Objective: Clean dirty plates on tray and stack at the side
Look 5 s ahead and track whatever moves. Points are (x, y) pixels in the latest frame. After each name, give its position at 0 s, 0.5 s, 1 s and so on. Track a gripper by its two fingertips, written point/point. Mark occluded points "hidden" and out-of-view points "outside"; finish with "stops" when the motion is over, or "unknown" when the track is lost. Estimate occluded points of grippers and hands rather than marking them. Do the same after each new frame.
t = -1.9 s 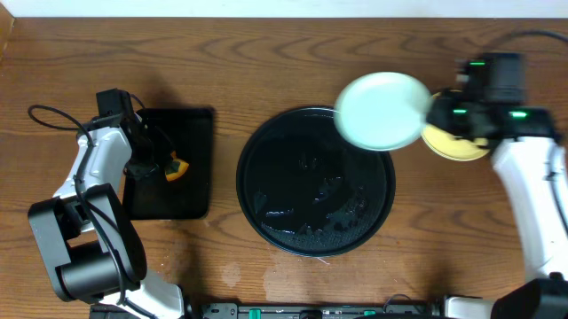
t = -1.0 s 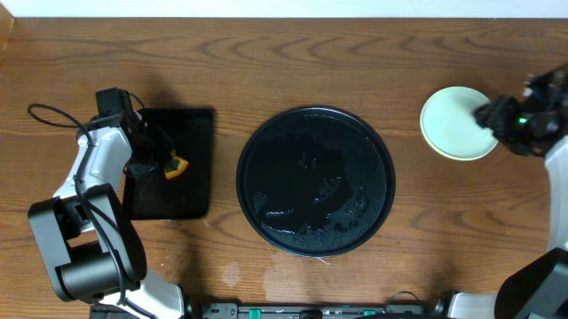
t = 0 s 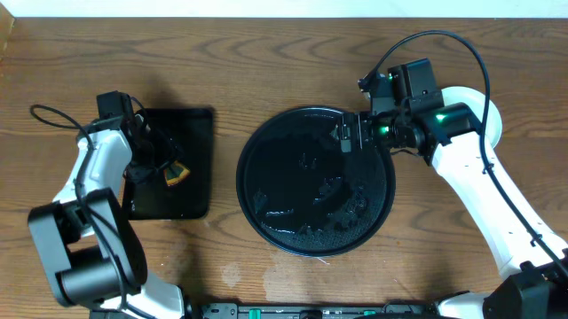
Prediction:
robot's left gripper: (156, 172)/(181, 154) (130, 158)/(162, 135) (127, 160)/(161, 136) (127, 160)/(161, 136) (127, 160)/(161, 136) (127, 160)/(161, 136) (127, 160)/(161, 136) (127, 160)/(161, 136) (127, 160)/(161, 136) (127, 160)/(161, 136) (130, 167)/(164, 143)
robot's right gripper: (329, 134)/(366, 131) (345, 147)/(388, 143) (375, 187)/(425, 181) (376, 187)/(426, 181) (378, 177)/(428, 172) (404, 176)/(448, 177) (407, 177)/(451, 172) (419, 180)/(464, 183) stops

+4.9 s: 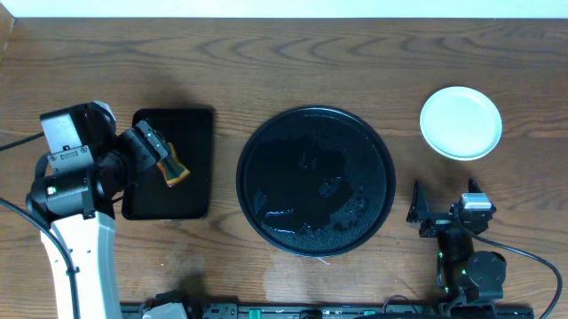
robot's left gripper: (127, 160)/(161, 136) (162, 177)/(201, 169) (177, 176)/(215, 176) (176, 182)/(214, 185) (167, 180)/(208, 183) stops

